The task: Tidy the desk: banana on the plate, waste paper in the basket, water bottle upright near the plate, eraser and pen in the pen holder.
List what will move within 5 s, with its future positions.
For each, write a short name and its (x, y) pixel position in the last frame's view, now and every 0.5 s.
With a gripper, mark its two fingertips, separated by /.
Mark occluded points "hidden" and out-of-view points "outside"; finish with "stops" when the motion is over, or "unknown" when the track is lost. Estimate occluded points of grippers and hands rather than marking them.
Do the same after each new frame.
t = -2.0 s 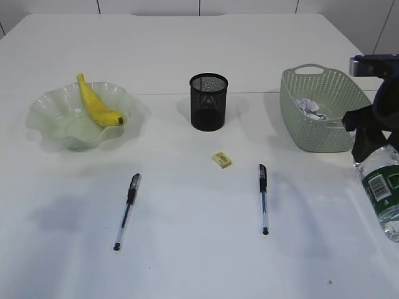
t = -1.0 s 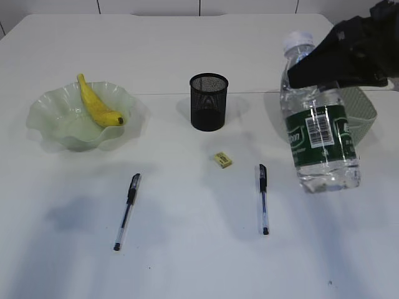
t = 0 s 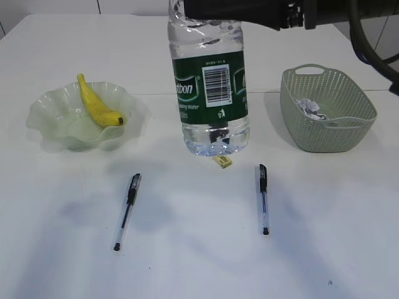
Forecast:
clear water bottle with green label: (208, 67) (208, 68) (209, 66) (209, 65) (210, 63) (207, 64) (209, 61) (211, 58) (209, 61) (205, 68) (204, 72)
robot's left gripper: outside outside outside outside (23, 23)/(56, 28) (33, 58)/(65, 69) (61, 77)/(90, 89) (121, 92)/(143, 109) (141, 78)/(169, 100) (177, 67)/(203, 81) (212, 63)/(236, 70)
robot's right gripper: outside/(200, 3) (184, 1)/(199, 4) (184, 0)/(200, 3) outside/(201, 2) outside/(203, 1) outside outside outside outside (184, 1)/(199, 1) (181, 5)/(195, 5)

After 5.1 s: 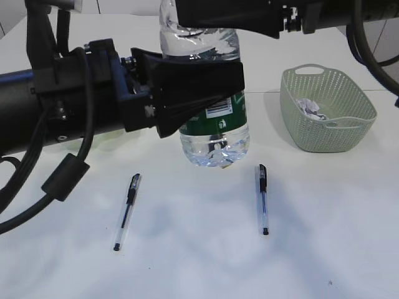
clear water bottle with green label: (203, 73) (203, 70) (203, 73) (197, 77) (171, 73) (129, 62) (93, 56) (97, 77) (100, 98) (104, 119) (106, 138)
robot's left gripper: (213, 63)/(237, 70) (214, 57)/(234, 60) (214, 59)/(231, 64) (210, 72)/(228, 79) (178, 60)/(195, 64) (147, 78)/(166, 88) (86, 46)/(104, 51) (105, 80)/(119, 89) (106, 109)/(120, 118) (108, 117)/(122, 126) (108, 135)/(122, 144)
robot's right gripper: (181, 5)/(195, 5) (181, 4)/(195, 4) (181, 9)/(196, 7) (193, 55)/(214, 47) (235, 87)/(253, 66) (295, 121)/(319, 99) (308, 132)/(332, 109) (308, 132)/(332, 109) (310, 134)/(333, 111) (310, 135)/(334, 112) (313, 140)/(336, 116)

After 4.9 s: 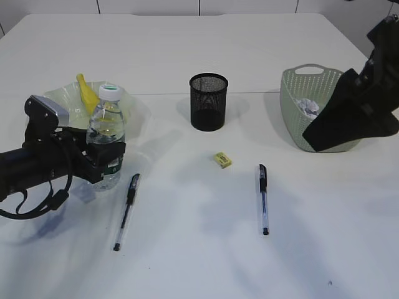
clear water bottle with green label: (106, 139) (104, 134) (104, 133) (102, 136) (99, 142) stops
robot's left gripper: (108, 135)/(122, 144) (106, 133)/(121, 142) (104, 132)/(119, 140) (105, 133)/(122, 143) (102, 139)/(124, 152) (97, 117)/(120, 131) (87, 88)/(113, 103) (72, 62)/(101, 76) (31, 75)/(65, 80) outside outside

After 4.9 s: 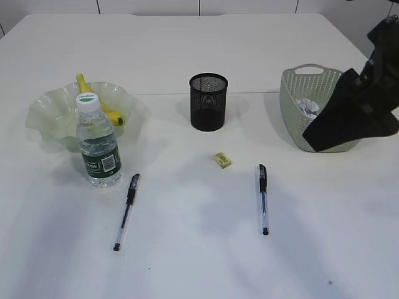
robot's right gripper: (313, 140)/(336, 117) (311, 138)/(338, 118) (322, 124)/(355, 107) (258, 104)/(289, 88) (232, 132)/(257, 120) (221, 148)/(245, 138) (219, 159)/(242, 149) (215, 162)/(238, 152) (210, 156)/(232, 147) (209, 161)/(231, 152) (210, 159)/(233, 152)

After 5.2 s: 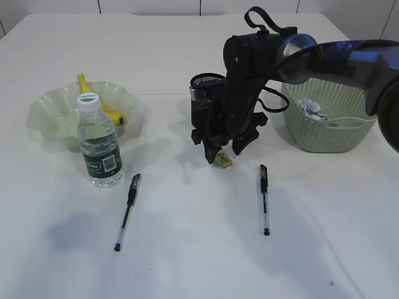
small yellow eraser: (223, 160) (223, 160) (225, 161) (223, 162) (221, 157) (220, 133) (218, 103) (215, 87) (212, 75) (211, 71) (204, 112)
robot's right gripper: (211, 159)/(233, 152) (210, 158)/(232, 151) (209, 165)/(232, 158) (215, 164)/(226, 160) (216, 160)/(225, 157) (214, 137)/(223, 134) (215, 104)/(224, 101) (217, 64)/(226, 63) (208, 72)/(217, 72) (206, 66)/(217, 66) (203, 67)/(219, 67)

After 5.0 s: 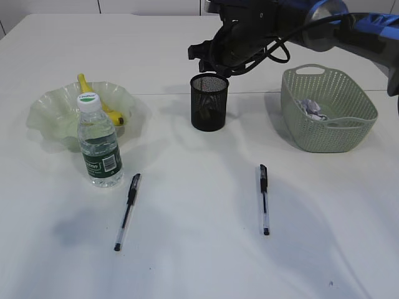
robot's right gripper: (203, 67)/(219, 67) (210, 50)/(227, 49) (227, 41)/(246, 40) (248, 50)/(267, 47) (265, 141)/(286, 140) (263, 156)/(284, 155) (261, 171)/(280, 170) (255, 172)/(273, 172) (254, 182)/(273, 181) (253, 181)/(271, 181) (255, 184)/(268, 184)

